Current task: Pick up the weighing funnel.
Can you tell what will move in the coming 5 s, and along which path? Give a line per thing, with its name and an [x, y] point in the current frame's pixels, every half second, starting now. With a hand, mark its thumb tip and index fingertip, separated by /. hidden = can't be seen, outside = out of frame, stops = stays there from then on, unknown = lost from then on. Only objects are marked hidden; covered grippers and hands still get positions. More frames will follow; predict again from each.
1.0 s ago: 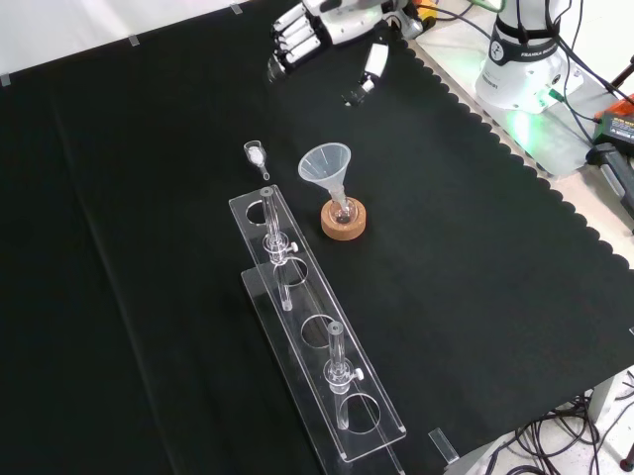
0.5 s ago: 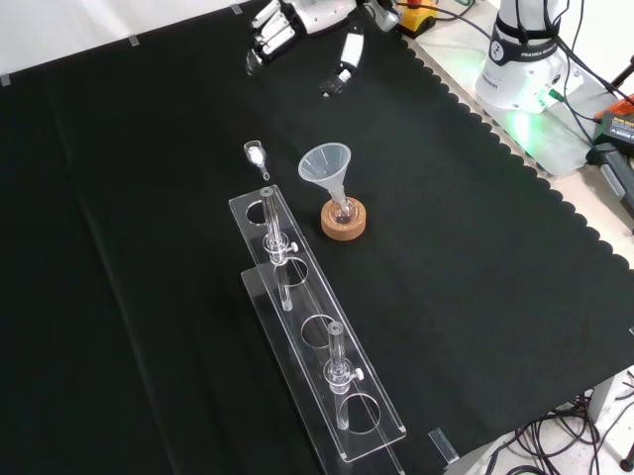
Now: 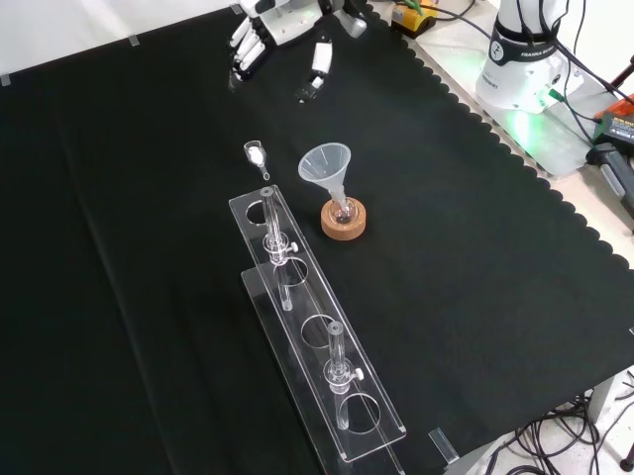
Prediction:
white five-fingered robot hand: [299, 100]/[233, 88] [288, 101]/[222, 90] [290, 136]/[229, 130] [293, 149]/[235, 148] [289, 153]/[235, 153] [284, 155]/[233, 155] [281, 155]/[234, 157] [277, 156]/[236, 158] [275, 157]/[236, 159] [273, 158]/[236, 160] [272, 159]/[244, 158]

